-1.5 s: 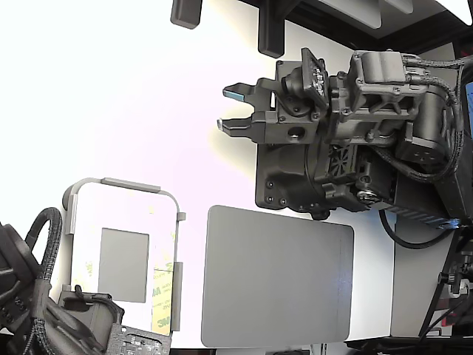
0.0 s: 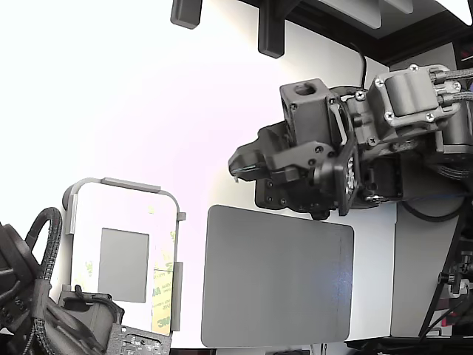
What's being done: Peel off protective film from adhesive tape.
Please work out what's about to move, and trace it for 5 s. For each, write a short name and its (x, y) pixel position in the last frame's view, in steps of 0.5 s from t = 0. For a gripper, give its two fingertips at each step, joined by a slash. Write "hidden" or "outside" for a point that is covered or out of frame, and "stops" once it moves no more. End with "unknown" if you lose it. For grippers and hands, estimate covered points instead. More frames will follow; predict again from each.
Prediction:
right gripper: (230, 167)/(235, 176) (198, 214)/(202, 219) (165, 260)/(170, 261) (140, 293)/(146, 291) (137, 302)/(141, 302) (135, 306)/(139, 306) stops

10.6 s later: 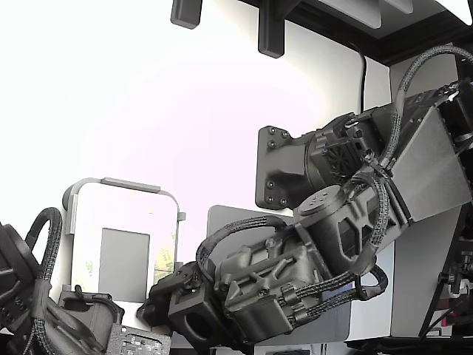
right gripper: (137, 314)/(141, 313) (138, 315)/(142, 315) (139, 317)/(143, 317) (139, 320)/(144, 319) (140, 323)/(144, 322) (140, 326)/(145, 326) (140, 328)/(145, 327) stops

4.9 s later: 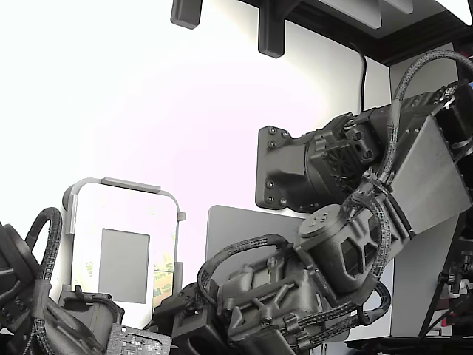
right gripper: (143, 330)/(148, 329) (142, 328)/(146, 327) (143, 327)/(147, 326) (145, 326)/(149, 325) (145, 325)/(150, 324) (143, 322)/(147, 321) (140, 322)/(145, 321) (140, 317)/(145, 316) (144, 306)/(149, 302) (158, 276)/(166, 263) (183, 182)/(196, 201)

